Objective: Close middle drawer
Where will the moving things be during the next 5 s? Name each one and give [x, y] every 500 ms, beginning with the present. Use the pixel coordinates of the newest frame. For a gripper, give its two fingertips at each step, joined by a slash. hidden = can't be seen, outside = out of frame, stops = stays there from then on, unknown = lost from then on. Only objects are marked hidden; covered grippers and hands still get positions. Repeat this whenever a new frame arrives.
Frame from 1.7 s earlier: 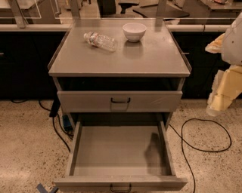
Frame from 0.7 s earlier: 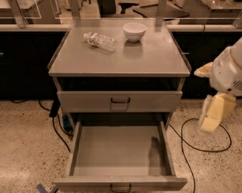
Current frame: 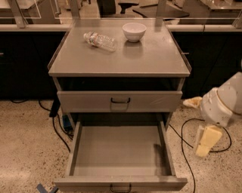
robot gripper: [184, 103]/[199, 157] [178, 117]/[194, 170] [171, 125]/[188, 175] [163, 131]/[180, 179] [149, 142]/[168, 187] [145, 148]/[165, 191] [144, 154]/[166, 191] [144, 159]/[167, 191] [143, 162]/[164, 191] [141, 169]/[162, 191] [140, 172]/[160, 191]

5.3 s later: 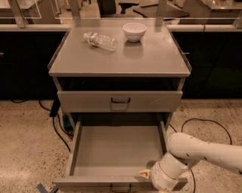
robot gripper: [138, 173]/[158, 191] [140, 181]/[155, 191] [142, 188]/[152, 191] [143, 191]/[149, 191] [143, 191]/[146, 191] [139, 191]/[142, 191] [134, 191]/[138, 191] [134, 191]/[137, 191] outside [135, 191]/[138, 191] [136, 191]/[139, 191]

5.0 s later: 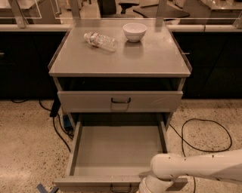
robot gripper: [136, 191]/[139, 191] [134, 191]/[138, 191] [133, 191]/[137, 191] [134, 191]/[138, 191] [133, 191]/[146, 191] [131, 190]/[152, 191] [129, 187]/[148, 191] [134, 191]/[142, 191] [137, 191]/[140, 191] [138, 191]/[141, 191] [138, 191]/[142, 191]

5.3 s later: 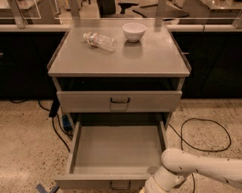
gray drawer with black handle: [120, 154] [120, 154] [120, 154] [120, 154] [120, 154] [120, 154] [120, 153] [120, 152] [120, 151] [120, 147] [120, 146]
robot gripper: [139, 191]/[143, 191] [139, 191]/[143, 191] [139, 191]/[142, 191] [138, 191]/[141, 191] outside outside outside outside [133, 191]/[137, 191] [133, 190]/[136, 191] [134, 187]/[137, 188]

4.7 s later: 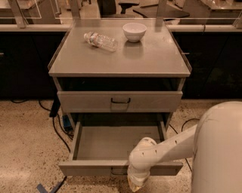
gray drawer with black handle: [120, 146] [120, 146] [120, 144] [120, 142] [120, 141] [120, 140] [120, 139] [120, 137] [120, 135] stops
robot gripper: [133, 190]/[136, 191] [135, 186]/[138, 187] [137, 181]/[140, 181] [136, 174]/[139, 175] [135, 170]/[138, 172] [132, 168]/[135, 169] [130, 166]/[133, 167] [129, 163]/[132, 164] [128, 160]/[131, 161] [130, 160]/[133, 162] [133, 158]/[135, 161]

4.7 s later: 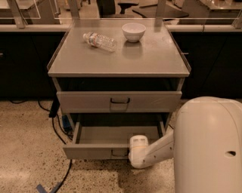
gray drawer with black handle: [120, 135] [120, 135] [120, 135] [120, 135] [120, 135] [119, 133] [120, 130] [120, 130] [120, 129] [120, 128] [120, 126]
robot gripper: [131, 158]/[134, 160] [133, 158]/[136, 161] [133, 158]/[136, 162] [133, 158]/[136, 161] [134, 157]/[137, 161] [133, 154]/[135, 157] [130, 150]/[132, 152] [130, 149]/[132, 152] [130, 148]/[132, 150] [129, 145]/[131, 147] [129, 142]/[131, 143]

